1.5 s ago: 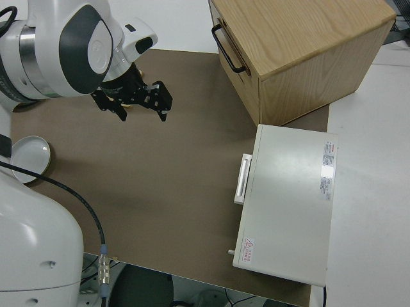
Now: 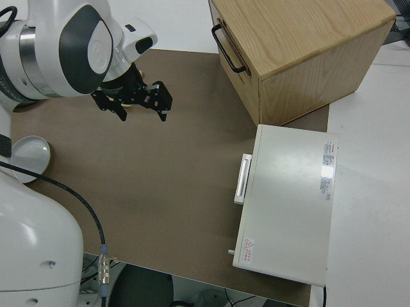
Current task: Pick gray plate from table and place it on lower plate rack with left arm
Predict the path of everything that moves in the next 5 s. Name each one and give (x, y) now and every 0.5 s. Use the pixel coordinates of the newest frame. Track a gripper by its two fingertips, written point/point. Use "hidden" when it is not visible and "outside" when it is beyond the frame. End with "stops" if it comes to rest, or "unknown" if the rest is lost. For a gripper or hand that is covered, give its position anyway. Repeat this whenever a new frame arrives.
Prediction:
gray plate: (29, 159) (29, 159) (29, 159) (29, 156) (29, 150) hidden hidden hidden hidden hidden hidden
left gripper: outside outside (15, 161)/(3, 164) (13, 158)/(3, 160) (10, 152)/(4, 154) outside outside outside outside outside outside

